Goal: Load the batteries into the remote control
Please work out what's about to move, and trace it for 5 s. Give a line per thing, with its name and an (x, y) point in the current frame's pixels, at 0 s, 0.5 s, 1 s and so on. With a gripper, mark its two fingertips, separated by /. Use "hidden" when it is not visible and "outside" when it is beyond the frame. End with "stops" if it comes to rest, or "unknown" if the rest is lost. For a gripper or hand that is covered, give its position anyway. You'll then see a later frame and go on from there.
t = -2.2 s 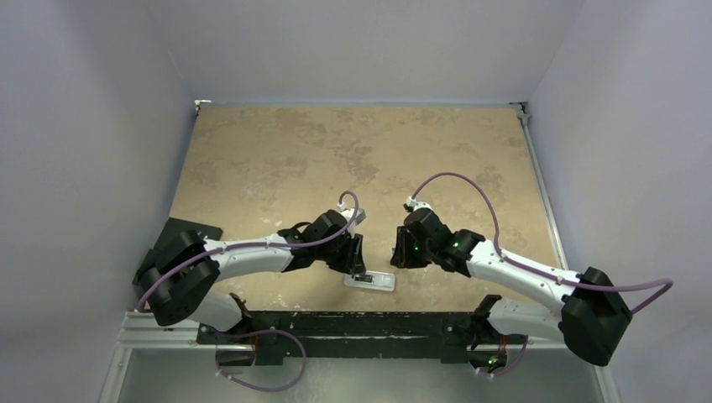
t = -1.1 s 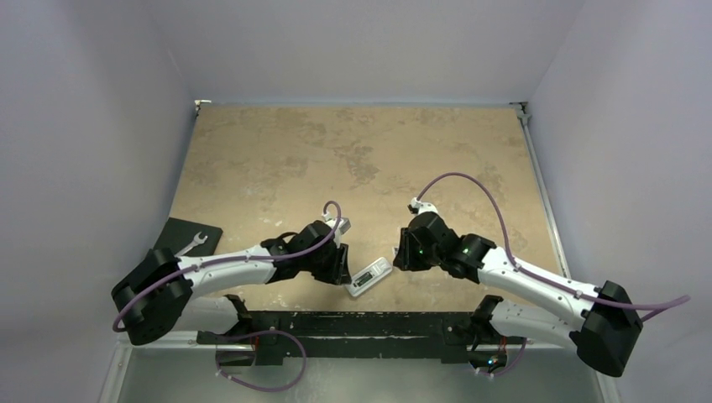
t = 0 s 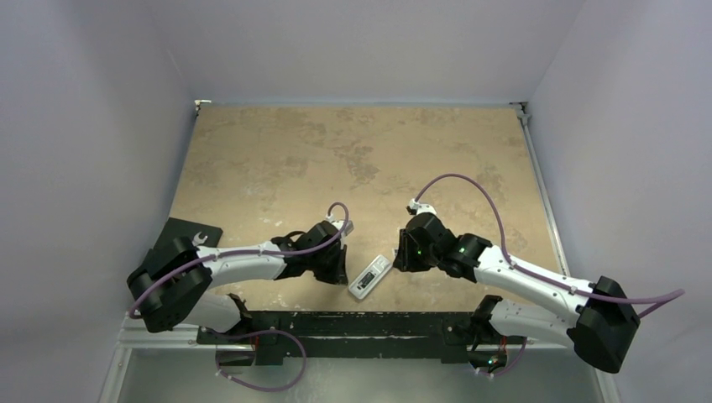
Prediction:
robot's left gripper: (348, 282)/(348, 282) (357, 294)/(357, 294) (367, 295)/(367, 295) (368, 292)/(368, 292) (359, 272)/(359, 272) (337, 244)/(343, 246) (310, 226)/(329, 229) (297, 225)/(323, 230) stops
robot's right gripper: (395, 264)/(402, 263) (395, 264)/(402, 263) (396, 269)/(403, 268) (393, 269)/(401, 267) (385, 268)/(392, 265) (380, 279)/(388, 275) (379, 284)/(386, 280) stops

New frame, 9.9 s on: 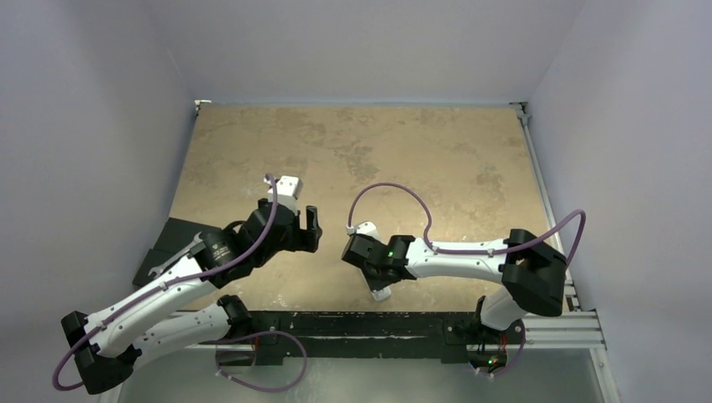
white remote control: (374, 277) (374, 277) (374, 277) (374, 277) (374, 277) (374, 277) (373, 277) (368, 277) (363, 268) (358, 263) (359, 260)
robot's left gripper: (293, 225)/(320, 230) (293, 225)/(321, 230) (294, 226)/(321, 231) (293, 226)/(320, 231) (293, 226)/(320, 231) (293, 226)/(321, 231) (293, 226)/(321, 231) (302, 231)/(329, 236) (323, 246)/(345, 250) (339, 247)/(354, 248) (345, 242)/(356, 243)
robot's right gripper: (375, 283)/(375, 283) (375, 284)/(375, 284) (374, 283)/(376, 282) (365, 279)/(381, 272) (358, 285)/(384, 272) (363, 288)/(385, 277) (368, 285)/(382, 279) (364, 288)/(378, 281) (360, 276)/(372, 271) (356, 272)/(365, 267) (357, 268)/(362, 266)

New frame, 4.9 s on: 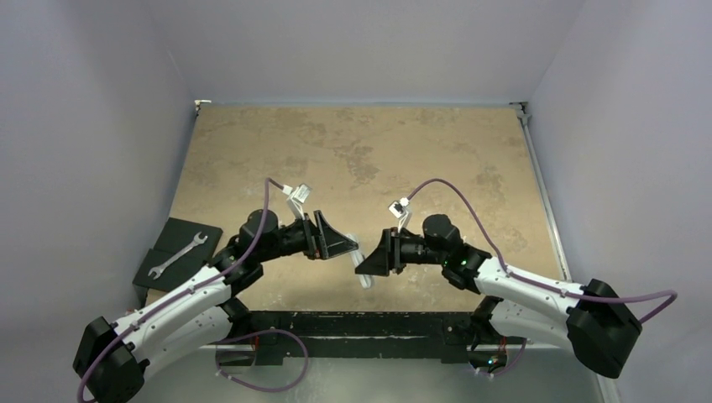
robot's left gripper: (345, 243)/(356, 244) (346, 242)/(355, 243) (351, 242)/(355, 242) (352, 241)/(355, 241) (354, 241)/(355, 241) (353, 242)/(355, 241) (351, 244)/(355, 243) (346, 246)/(355, 245) (350, 249)/(363, 250) (349, 256)/(362, 258) (353, 255)/(367, 257)
robot's right gripper: (357, 269)/(363, 267) (358, 265)/(359, 264) (359, 263)/(358, 262) (357, 263)/(356, 262) (357, 262)/(356, 261) (357, 263)/(356, 262) (358, 263)/(365, 259) (377, 241)/(400, 239) (388, 245)/(415, 244) stops

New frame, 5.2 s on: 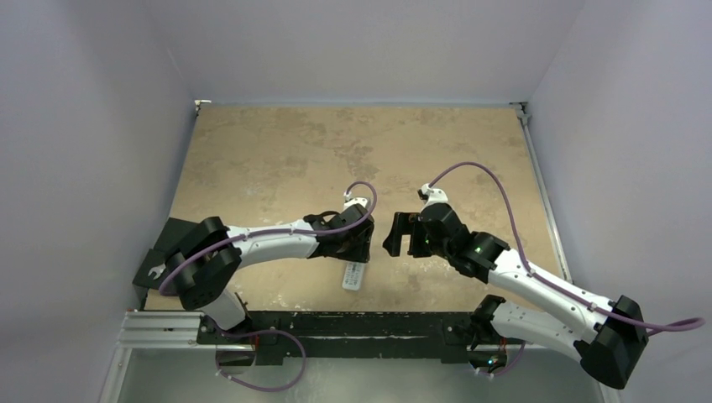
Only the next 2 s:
robot's left gripper: (354, 255)/(367, 257) (352, 252)/(366, 255) (347, 250)/(371, 254) (346, 242)/(371, 246) (334, 234)/(361, 238)
robot's right gripper: (385, 243)/(413, 242) (385, 243)/(413, 242) (385, 243)/(413, 242) (387, 240)/(416, 239) (393, 231)/(422, 231)

